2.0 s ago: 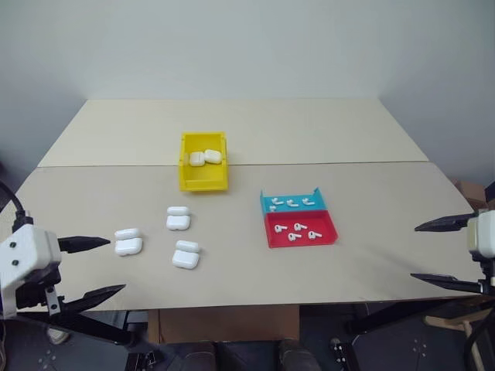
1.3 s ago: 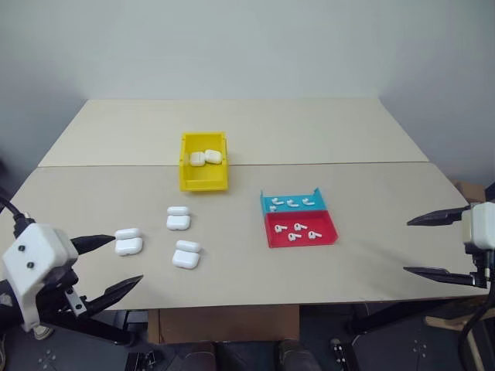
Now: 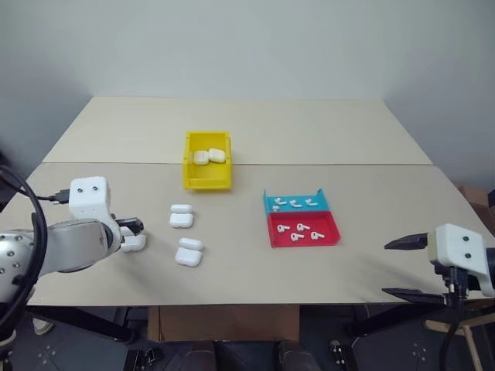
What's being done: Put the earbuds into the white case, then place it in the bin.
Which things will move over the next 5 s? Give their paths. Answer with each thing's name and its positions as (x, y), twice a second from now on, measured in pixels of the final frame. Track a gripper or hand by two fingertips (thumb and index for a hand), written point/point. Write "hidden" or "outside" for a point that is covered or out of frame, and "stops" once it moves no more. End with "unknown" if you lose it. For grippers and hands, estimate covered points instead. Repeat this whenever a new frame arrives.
white earbud case: (132, 238) (132, 238) (132, 238) (132, 238) (134, 235) (156, 211) (169, 203) stops
left gripper: (139, 222)/(144, 227) (140, 227)/(146, 235) (142, 230)/(148, 242) (148, 230)/(155, 240) (145, 233)/(151, 243) (152, 219)/(157, 225) (155, 224)/(159, 226) (146, 253)/(151, 256) (135, 251)/(148, 263) (146, 255)/(168, 270) (161, 254)/(182, 268)
right gripper: (384, 247)/(381, 290) (383, 252)/(379, 294) (382, 256)/(377, 298) (383, 257)/(377, 298) (382, 257)/(375, 299) (383, 250)/(375, 291) (384, 233)/(375, 273) (385, 239)/(376, 279) (368, 247)/(353, 287) (359, 249)/(344, 287) (355, 247)/(339, 284)

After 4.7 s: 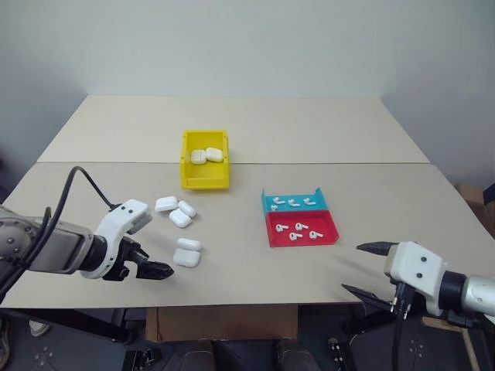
white earbud case: (187, 253) (188, 252) (189, 252) (190, 251) (188, 249) (184, 248) (178, 236) (165, 206) (183, 210) (203, 230) (215, 234)
left gripper: (149, 257)/(174, 272) (169, 252)/(187, 265) (185, 249)/(197, 259) (190, 247)/(201, 257) (191, 246)/(201, 256) (187, 245)/(196, 255) (179, 234)/(190, 245) (162, 207)/(179, 219) (186, 203)/(198, 224) (214, 213)/(219, 247) (231, 217)/(228, 256)
right gripper: (356, 247)/(341, 284) (354, 247)/(338, 284) (352, 247)/(336, 283) (351, 246)/(335, 282) (350, 246)/(333, 282) (349, 247)/(332, 282) (349, 246)/(332, 280) (349, 241)/(332, 276) (344, 229)/(330, 266) (333, 213)/(323, 253) (319, 206)/(316, 234)

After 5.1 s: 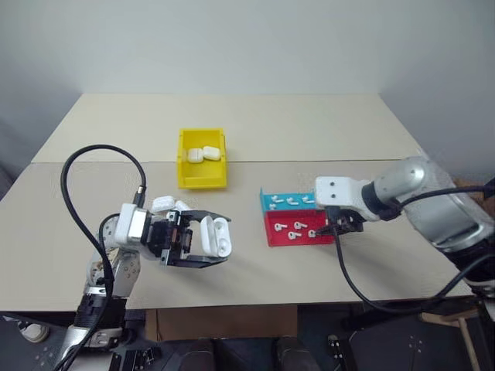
white earbud case: (215, 237) (218, 242) (219, 245) (221, 246) (225, 246) (228, 241) (235, 228) (245, 219) (249, 220) stops
white earbud: (313, 233) (313, 233) (313, 233) (313, 233) (312, 231) (313, 217) (308, 186) (293, 168) (270, 180) (259, 193) (254, 201)
left gripper: (231, 220)/(227, 259) (232, 226)/(229, 265) (232, 228)/(229, 267) (233, 230)/(231, 268) (236, 229)/(234, 267) (239, 225)/(238, 263) (247, 213)/(246, 252) (257, 204)/(256, 245) (260, 204)/(259, 246) stops
right gripper: (319, 209)/(316, 233) (316, 222)/(313, 239) (313, 225)/(312, 238) (312, 228)/(310, 238) (312, 228)/(310, 235) (311, 213)/(309, 221) (305, 180)/(302, 191) (289, 160)/(285, 173) (264, 171)/(263, 187) (254, 184)/(254, 199) (249, 192)/(249, 207)
human hand: outside outside outside outside outside outside outside outside (18, 172)/(14, 179) (25, 165)/(20, 173) (26, 161)/(21, 169)

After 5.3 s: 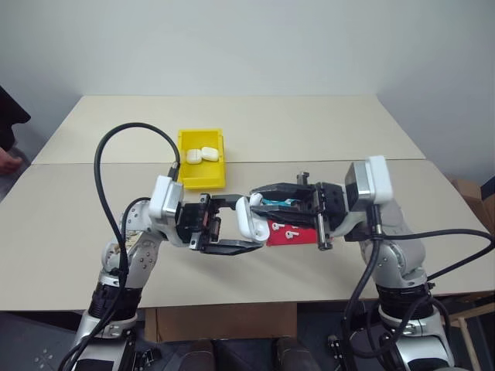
white earbud case: (252, 220) (251, 221) (250, 224) (243, 231) (238, 235) (234, 238) stops
white earbud: (255, 202) (255, 209) (254, 213) (246, 221) (240, 225) (236, 228) stops
left gripper: (262, 203)/(263, 246) (262, 204)/(262, 247) (259, 207)/(259, 250) (253, 215)/(252, 255) (247, 219)/(247, 258) (243, 223)/(243, 260) stops
right gripper: (250, 192)/(250, 208) (266, 176)/(265, 197) (303, 142)/(299, 158) (300, 162)/(297, 175) (298, 178)/(296, 189) (297, 191)/(296, 201) (296, 192)/(296, 202) stops

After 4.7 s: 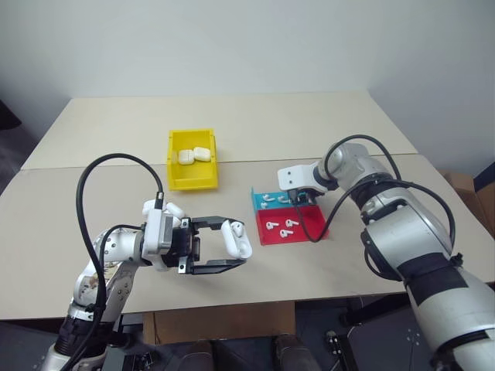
white earbud case: (236, 240) (236, 240) (236, 239) (237, 239) (237, 240) (236, 241) (235, 241) (239, 229) (251, 200) (258, 195) (262, 196)
white earbud: (238, 230) (238, 230) (239, 228) (239, 228) (239, 229) (238, 230) (237, 231) (240, 218) (252, 190) (259, 184) (264, 185)
white earbud: (283, 200) (283, 200) (283, 200) (283, 200) (283, 200) (283, 200) (282, 200) (278, 154) (308, 108) (297, 135) (276, 178)
left gripper: (244, 224)/(246, 262) (244, 224)/(246, 262) (245, 223)/(246, 261) (245, 223)/(247, 260) (245, 224)/(247, 261) (244, 225)/(245, 263) (243, 226)/(245, 263) (246, 213)/(249, 251) (258, 185)/(262, 223) (264, 179)/(269, 219) (268, 179)/(273, 221)
right gripper: (294, 196)/(293, 203) (295, 196)/(294, 203) (288, 194)/(286, 202) (281, 193)/(280, 203) (282, 194)/(281, 204) (282, 196)/(281, 205) (282, 196)/(281, 204) (277, 151)/(275, 157) (309, 101)/(302, 112) (298, 128)/(291, 141) (276, 170)/(270, 184)

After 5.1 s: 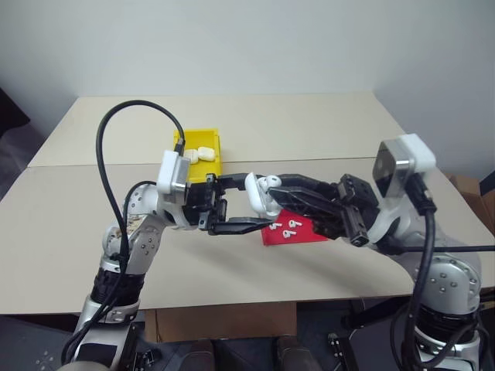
white earbud case: (263, 196) (261, 197) (262, 198) (263, 199) (264, 199) (264, 199) (270, 199) (273, 200) (274, 201) (273, 200) (271, 198)
white earbud: (264, 185) (264, 185) (265, 186) (266, 187) (266, 188) (266, 190) (273, 191) (277, 192) (278, 192) hidden (274, 188)
white earbud: (273, 185) (271, 196) (271, 199) (273, 204) (272, 206) (271, 206) (278, 206) (281, 207) (282, 208) hidden (278, 204)
left gripper: (268, 179)/(273, 222) (268, 180)/(272, 223) (269, 182)/(273, 224) (271, 183)/(274, 225) (273, 183)/(275, 224) (272, 184)/(273, 223) (276, 185)/(278, 222) (278, 186)/(280, 222) (278, 186)/(280, 222) (277, 186)/(279, 221) (276, 183)/(278, 219)
right gripper: (274, 176)/(268, 190) (271, 188)/(265, 202) (272, 191)/(267, 206) (271, 194)/(268, 212) (281, 190)/(278, 208) (303, 169)/(301, 177) (271, 170)/(270, 175) (255, 181)/(254, 185) (260, 185)/(261, 189) (275, 183)/(275, 187) (277, 172)/(277, 175)
human hand: outside outside outside (8, 153)/(5, 158) outside outside (5, 68)/(11, 76) (24, 50)/(30, 58) (31, 36)/(37, 43) (29, 42)/(34, 47) (30, 42)/(35, 49)

